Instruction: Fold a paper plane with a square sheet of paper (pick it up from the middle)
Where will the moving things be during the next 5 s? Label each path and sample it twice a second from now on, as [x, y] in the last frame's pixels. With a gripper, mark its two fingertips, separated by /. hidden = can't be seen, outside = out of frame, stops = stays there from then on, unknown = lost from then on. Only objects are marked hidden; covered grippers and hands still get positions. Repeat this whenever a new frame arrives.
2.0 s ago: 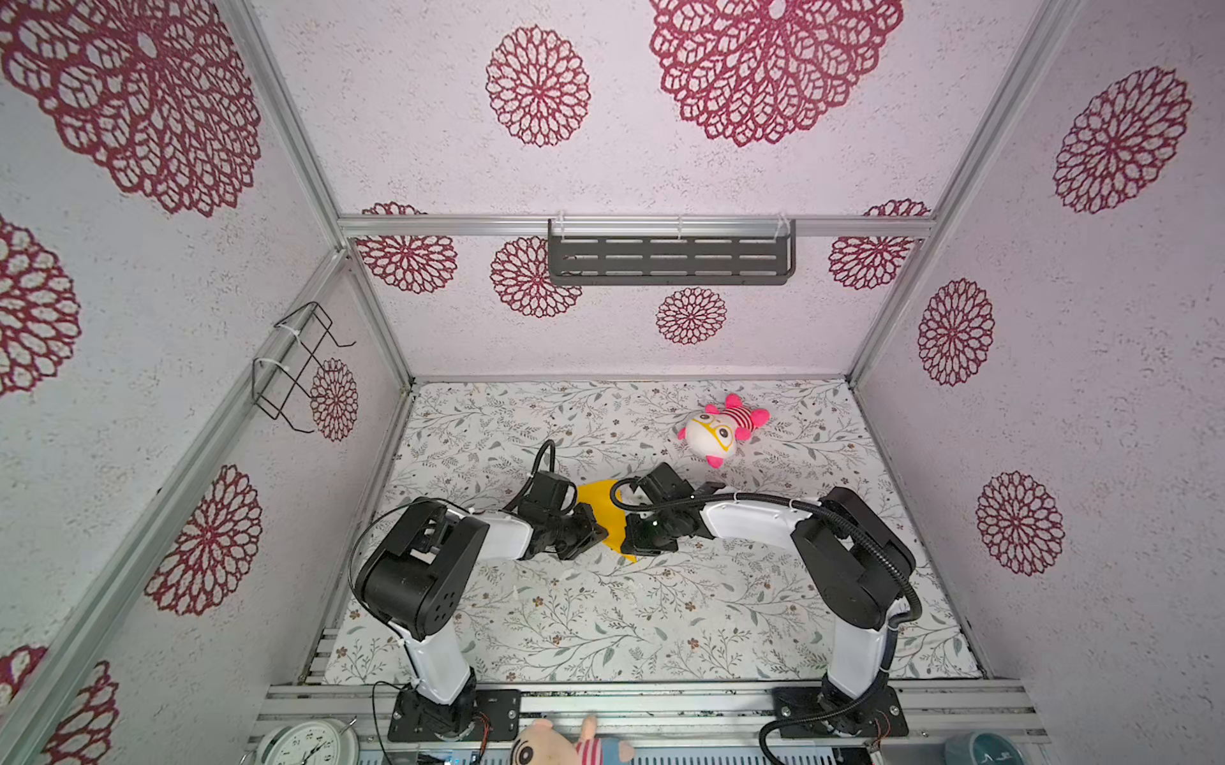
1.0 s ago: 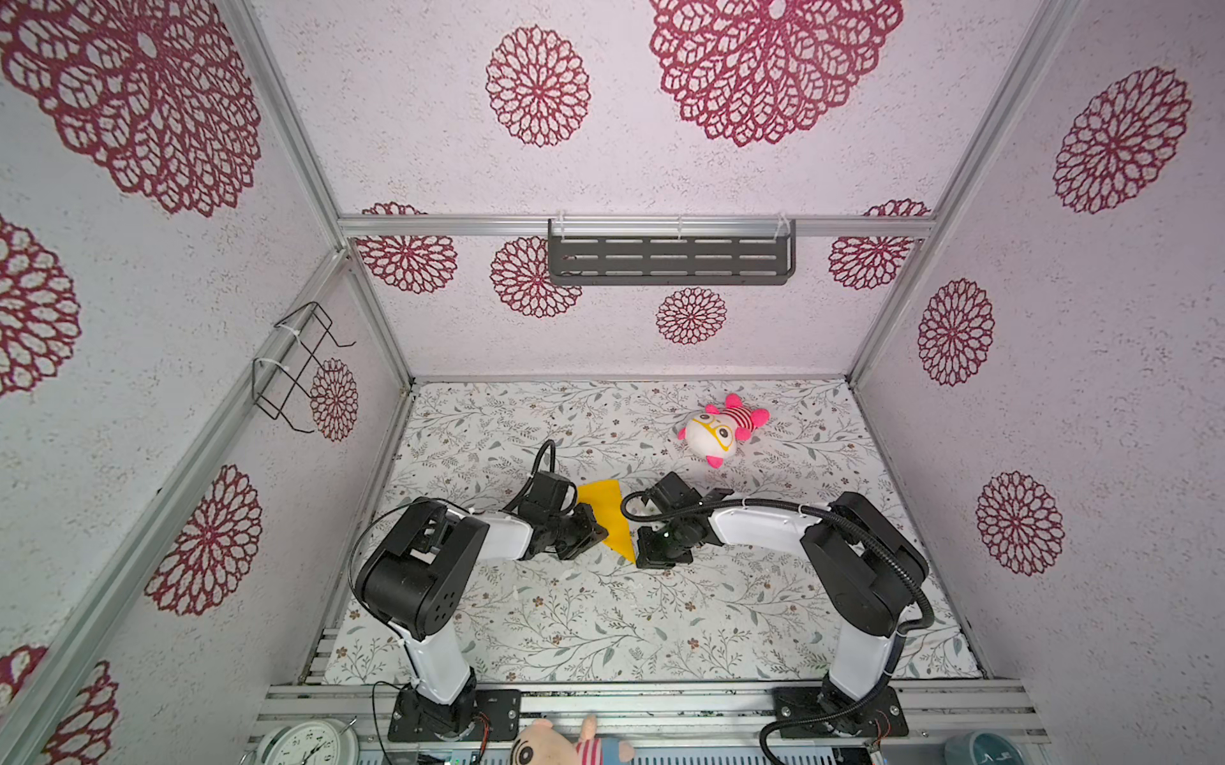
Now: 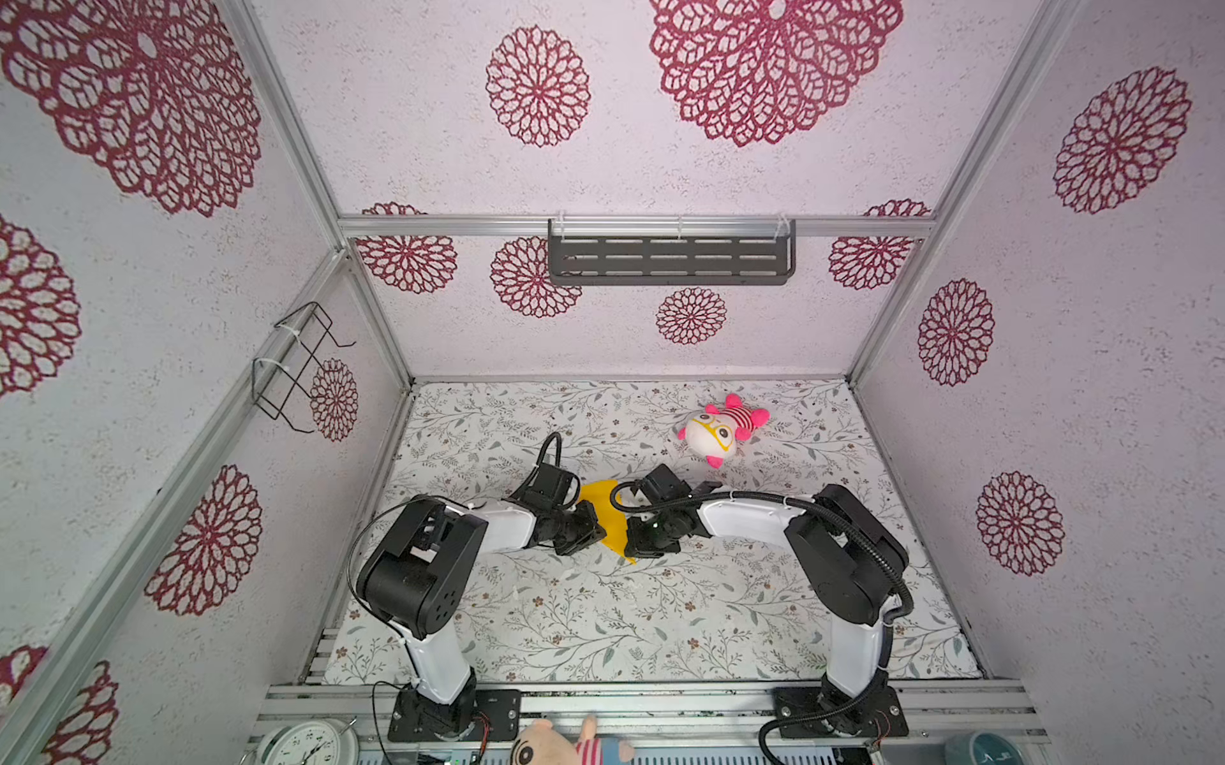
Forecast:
robot's left gripper: [603, 534]/[604, 534] [592, 537]/[594, 536] [586, 541]/[588, 540] [574, 541]/[576, 540] [557, 537]/[558, 537] [598, 532]/[599, 532] stops

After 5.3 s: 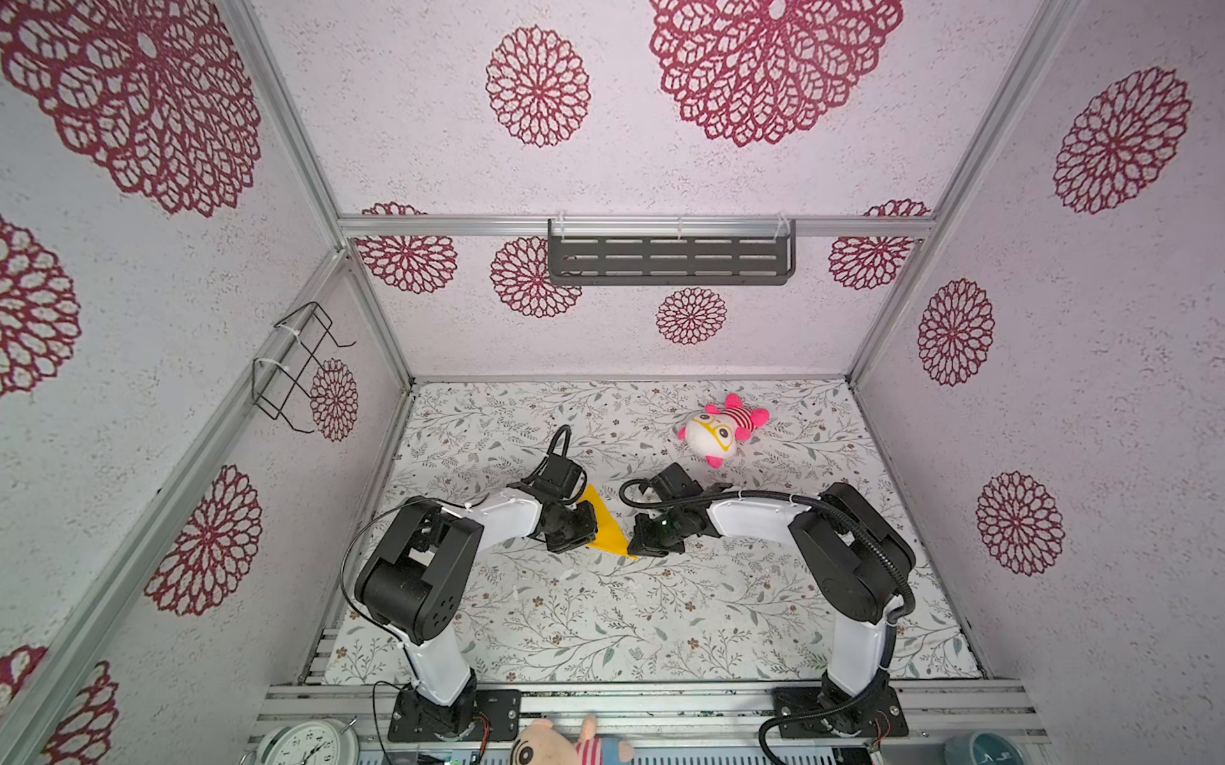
robot's left gripper: [592, 537]/[592, 537] [599, 537]/[600, 536] [592, 541]/[593, 541] [571, 544]/[572, 544] [548, 521]/[566, 515] [548, 544]/[583, 521] [560, 543]/[587, 516] [578, 535]/[593, 519] [582, 533]/[594, 518] [587, 529]/[596, 516] [589, 525]/[598, 512]
robot's right gripper: [628, 552]/[631, 552] [629, 552]/[631, 552] [629, 552]/[631, 552] [629, 551]/[632, 552] [617, 528]/[630, 528] [614, 521]/[629, 512] [613, 519]/[614, 518] [617, 515]/[618, 514] [620, 514]/[623, 513] stops

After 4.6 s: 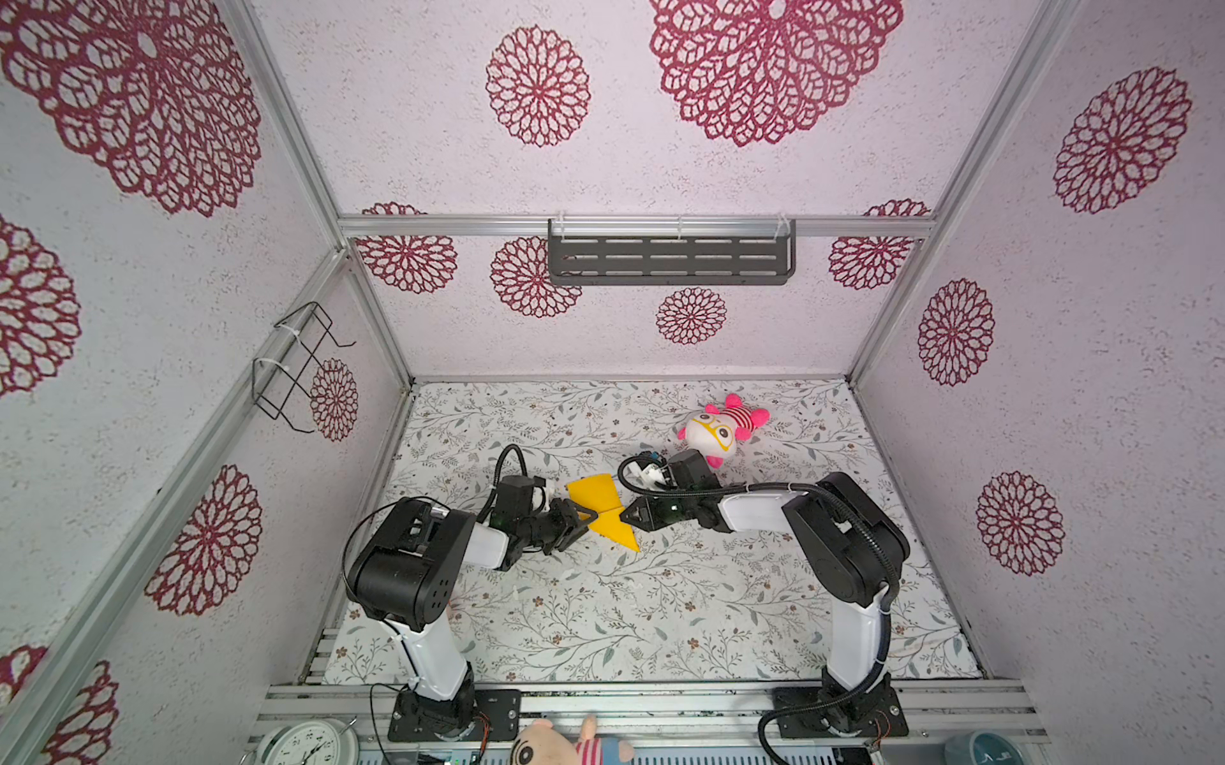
yellow sheet of paper: [601, 509] [603, 509] [604, 508] [605, 507] [604, 507] [595, 508] [586, 509] [584, 509] [583, 509] stops
robot's left gripper: [587, 528]/[596, 516] [588, 525]/[597, 512] [591, 520]/[596, 510] [597, 511]/[602, 503] [602, 516]/[605, 514] [593, 508]/[594, 506] [589, 520]/[591, 518] [587, 522]/[589, 520] [586, 524]/[589, 520] [571, 524]/[581, 513] [548, 531]/[562, 514]
robot's right gripper: [621, 517]/[626, 515] [622, 514]/[628, 512] [623, 513]/[628, 511] [624, 512]/[629, 510] [628, 513]/[635, 511] [634, 514]/[651, 504] [610, 540]/[619, 526] [599, 544]/[605, 533] [601, 538]/[608, 528] [602, 537]/[603, 535] [596, 537]/[598, 536]

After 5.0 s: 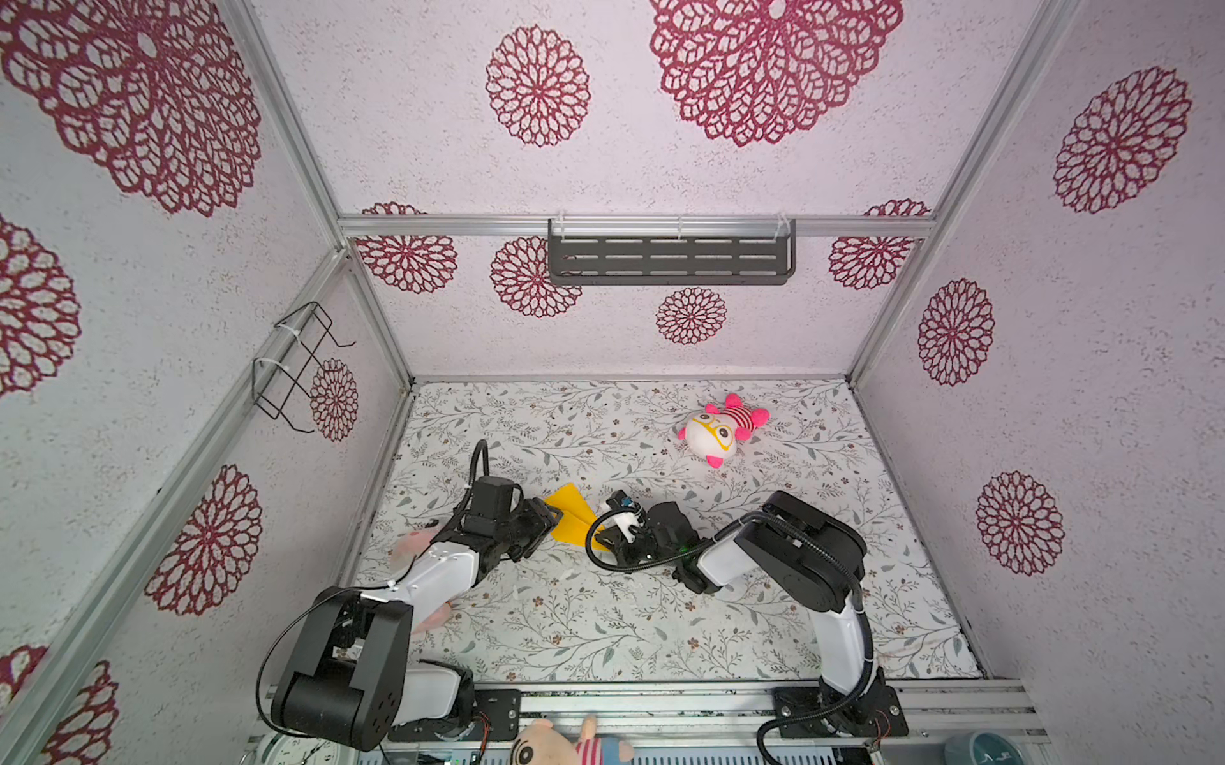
yellow sheet of paper: [576, 516] [574, 518] [574, 518] [581, 517] [587, 515] [592, 514] [593, 514] [595, 514] [600, 513] [606, 518] [614, 527]
robot's left gripper: [548, 531]/[562, 513] [565, 531]/[574, 522] [569, 533]/[581, 522] [571, 529]/[585, 515] [574, 526]/[590, 513] [575, 527]/[594, 514] [576, 524]/[597, 511] [579, 533]/[595, 521] [586, 529]/[599, 520] [588, 522]/[600, 515] [605, 533]/[614, 529]
robot's right gripper: [596, 537]/[598, 536] [595, 536]/[597, 535] [595, 535]/[597, 533] [594, 532]/[599, 529] [597, 531]/[602, 529] [602, 530]/[606, 529] [605, 530]/[607, 529] [607, 534]/[608, 534] [608, 535]/[611, 535] [617, 538]/[619, 538] [631, 549]/[632, 547]

